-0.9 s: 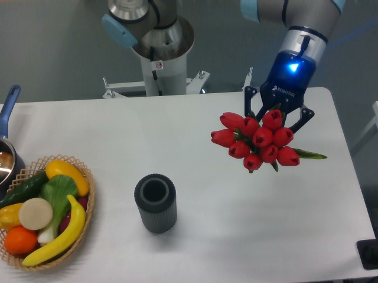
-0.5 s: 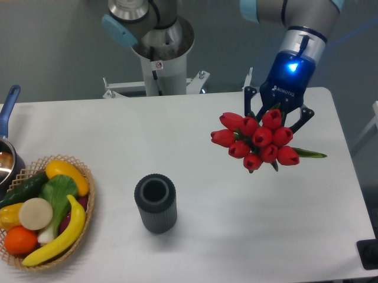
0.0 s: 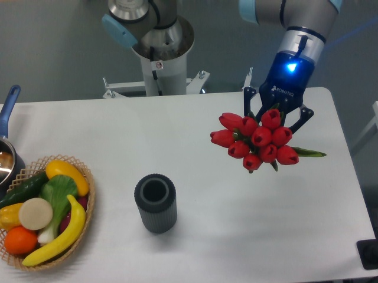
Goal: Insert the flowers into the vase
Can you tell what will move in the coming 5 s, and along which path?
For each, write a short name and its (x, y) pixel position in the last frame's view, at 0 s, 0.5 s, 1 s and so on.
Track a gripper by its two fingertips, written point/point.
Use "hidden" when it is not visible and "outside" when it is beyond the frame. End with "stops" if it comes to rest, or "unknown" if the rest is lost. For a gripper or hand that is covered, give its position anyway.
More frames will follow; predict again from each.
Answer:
red tulip bouquet: (260, 141) (253, 141) (220, 132) (179, 123) (144, 120) (127, 127) (128, 139) (136, 149) (145, 159) (151, 169) (153, 175)
gripper: (268, 151)/(249, 143) (265, 152)/(245, 143) (226, 153)/(207, 141) (176, 153)/(160, 139) (149, 142)/(135, 125) (129, 155)/(117, 138) (130, 162)/(118, 145) (138, 168)/(126, 150) (147, 175)/(135, 158) (153, 187)/(141, 169) (155, 189)/(143, 173)

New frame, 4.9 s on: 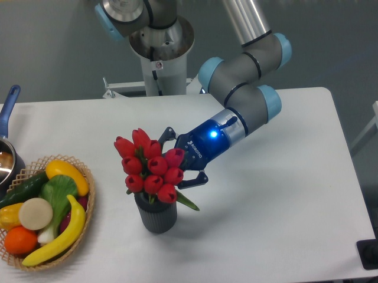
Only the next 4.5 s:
red tulip bouquet: (154, 175) (152, 179) (152, 183) (153, 186) (157, 188) stops
gripper: (155, 189)/(143, 172) (155, 192)/(143, 176) (155, 196)/(144, 180) (155, 198)/(144, 182) (160, 202)/(143, 179) (168, 200)/(145, 170) (192, 182)/(164, 155) (235, 147)/(201, 129) (293, 114)/(254, 107) (299, 88)/(263, 80)

